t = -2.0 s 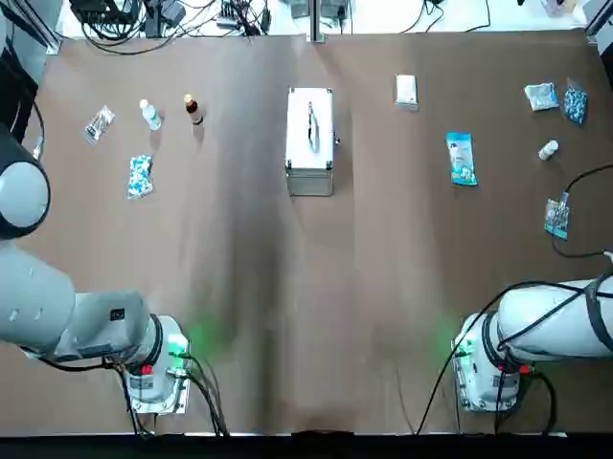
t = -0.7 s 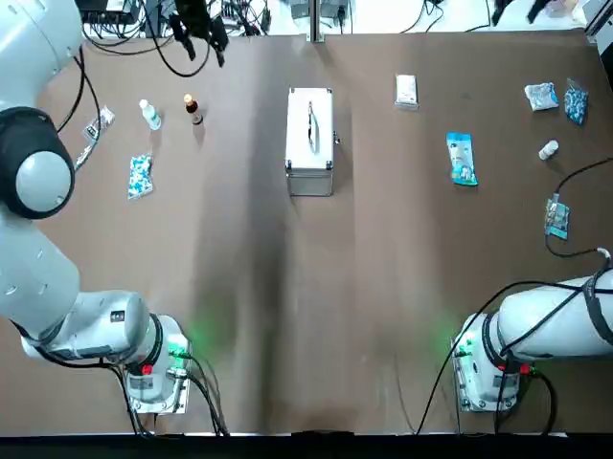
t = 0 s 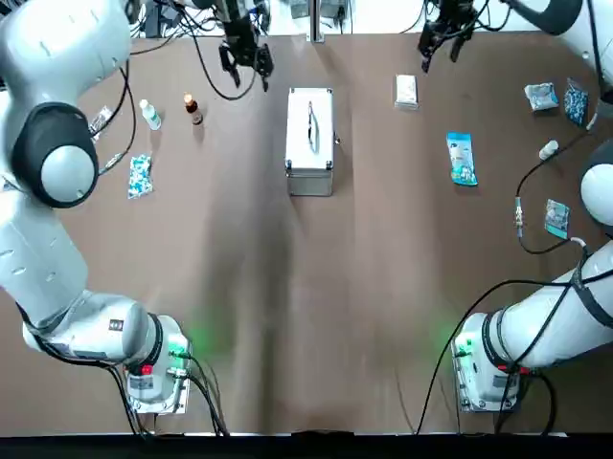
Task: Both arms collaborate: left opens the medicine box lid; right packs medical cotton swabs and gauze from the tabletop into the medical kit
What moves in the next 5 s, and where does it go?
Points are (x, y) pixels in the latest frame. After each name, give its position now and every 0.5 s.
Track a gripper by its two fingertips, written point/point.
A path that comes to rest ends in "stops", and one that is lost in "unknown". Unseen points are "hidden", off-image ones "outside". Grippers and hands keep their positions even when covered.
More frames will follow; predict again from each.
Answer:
left gripper: (238, 86)/(265, 91) (268, 101)/(297, 101) (295, 114)/(324, 109) (293, 117)/(321, 111) (298, 123)/(322, 119) (302, 126)/(321, 122) (306, 125)/(316, 123) (308, 125)/(314, 123) stops
right gripper: (425, 72)/(453, 61) (408, 80)/(422, 62) (391, 89)/(392, 65) (376, 107)/(370, 81) (363, 124)/(357, 98) (351, 141)/(347, 114) (342, 153)/(338, 127) (340, 155)/(335, 130) (339, 151)/(334, 132) (337, 146)/(334, 133) (336, 142)/(333, 134)

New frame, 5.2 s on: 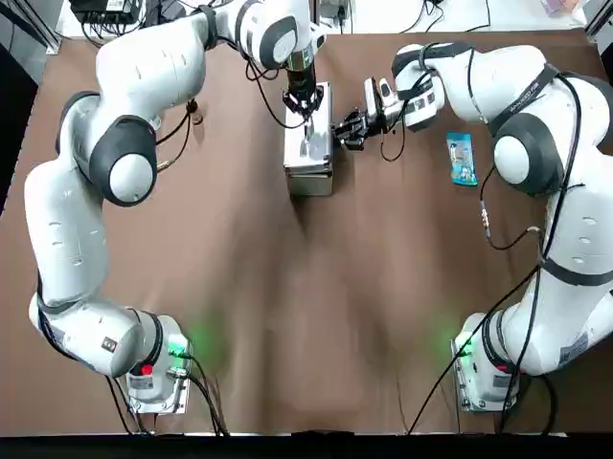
left gripper: (305, 120)/(309, 120) (300, 118)/(305, 117) (296, 116)/(301, 115) (291, 114)/(296, 113) (285, 113)/(290, 112) (279, 111)/(284, 111) (274, 109)/(279, 108) (268, 107)/(273, 106) (260, 105)/(269, 103) (251, 101)/(267, 98) (237, 94)/(258, 92)

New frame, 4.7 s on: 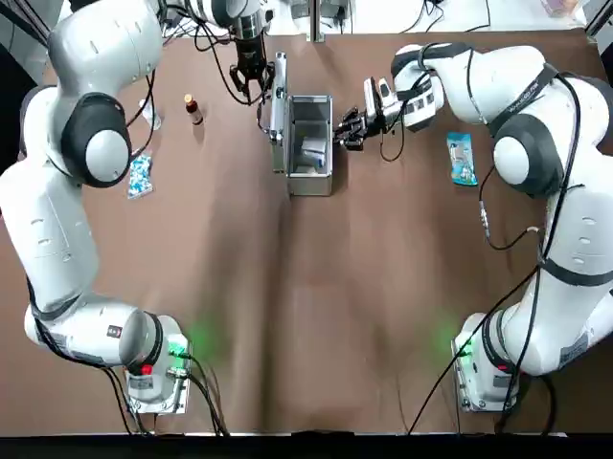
left gripper: (246, 99)/(265, 96) (230, 90)/(252, 88) (212, 72)/(240, 68) outside outside outside outside outside outside outside outside
right gripper: (335, 141)/(333, 135) (336, 148)/(333, 132) (339, 152)/(335, 125) (363, 124)/(358, 99) (388, 96)/(380, 72) (430, 44)/(426, 22) (464, 17)/(460, 0) (482, 22)/(505, 21) (478, 61)/(501, 63) (471, 102)/(493, 105) (464, 139)/(486, 144)

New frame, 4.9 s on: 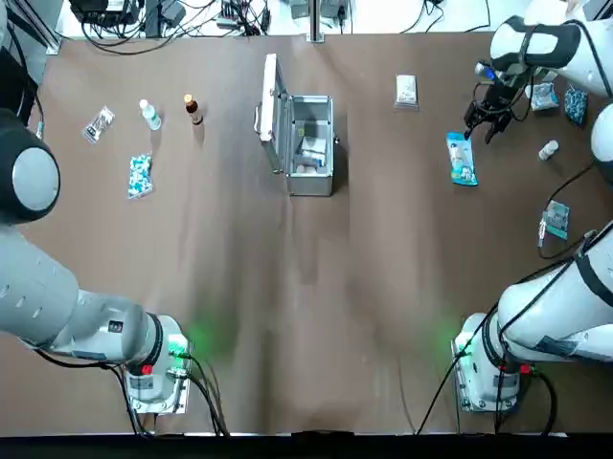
blue cotton swab packet: (462, 159) (462, 159) (462, 159) (461, 160) (460, 161) (457, 147) (453, 125) (424, 116) (378, 114) (332, 112) (315, 126)
right gripper: (466, 138)/(487, 142) (457, 146)/(479, 151) (451, 154)/(472, 159) (448, 161)/(467, 165) (450, 164)/(463, 167) (448, 151)/(458, 153) (443, 128)/(454, 130) (415, 117)/(426, 120) (371, 115)/(382, 118) (327, 113)/(337, 116) (307, 115)/(322, 119)

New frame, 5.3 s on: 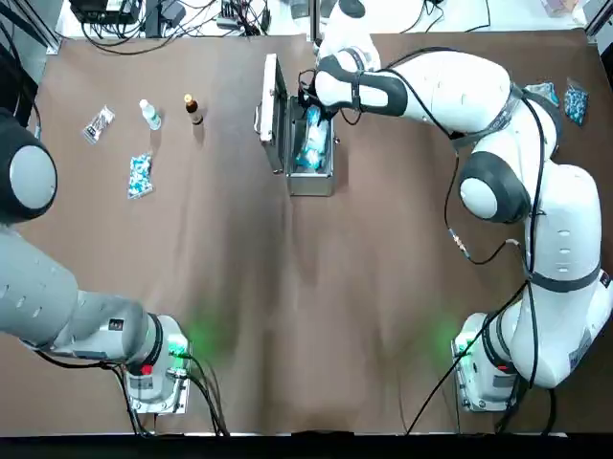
right gripper: (303, 118)/(321, 122) (302, 107)/(327, 117) (344, 70)/(370, 84) (363, 71)/(388, 81) (381, 72)/(406, 78) (394, 75)/(418, 79) (395, 81)/(417, 85) (395, 87)/(417, 91) (397, 89)/(415, 92) (399, 88)/(411, 90) (391, 85)/(401, 87)

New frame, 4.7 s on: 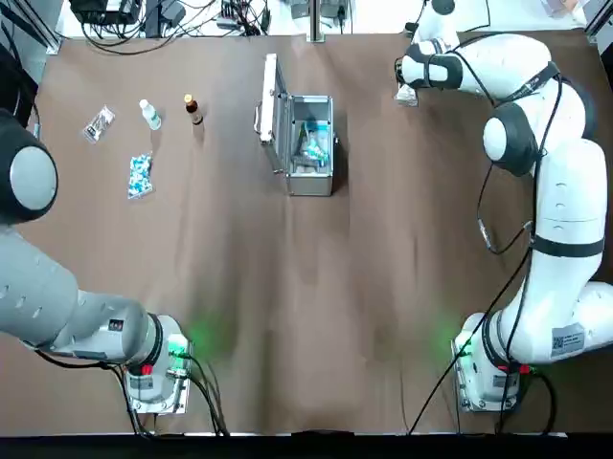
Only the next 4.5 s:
white gauze packet: (406, 89) (386, 89) (351, 84) (324, 108) (320, 133) stops
right gripper: (400, 87)/(410, 89) (382, 83)/(391, 85) (347, 76)/(358, 78) (320, 99)/(332, 102) (310, 113)/(336, 118) (325, 86)/(353, 94) (357, 48)/(385, 59) (434, 12)/(463, 22) outside outside

